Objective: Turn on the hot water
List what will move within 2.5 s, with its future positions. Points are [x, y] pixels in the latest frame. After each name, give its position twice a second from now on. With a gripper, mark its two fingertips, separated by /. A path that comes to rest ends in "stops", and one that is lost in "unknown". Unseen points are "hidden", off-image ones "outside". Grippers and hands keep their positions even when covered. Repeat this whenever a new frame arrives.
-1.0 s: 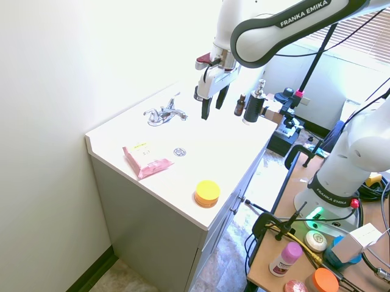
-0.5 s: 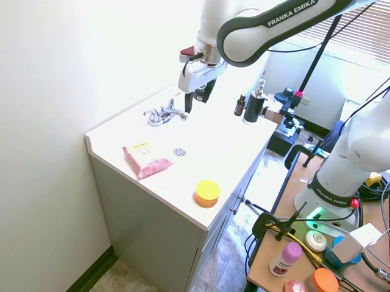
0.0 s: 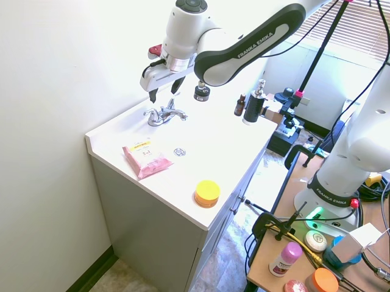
robot gripper: [154, 103]/[173, 94] [145, 104]/[164, 95] [144, 112]/[163, 100] [145, 114]/[163, 103] [150, 115]/[168, 104] [155, 116]/[172, 105]

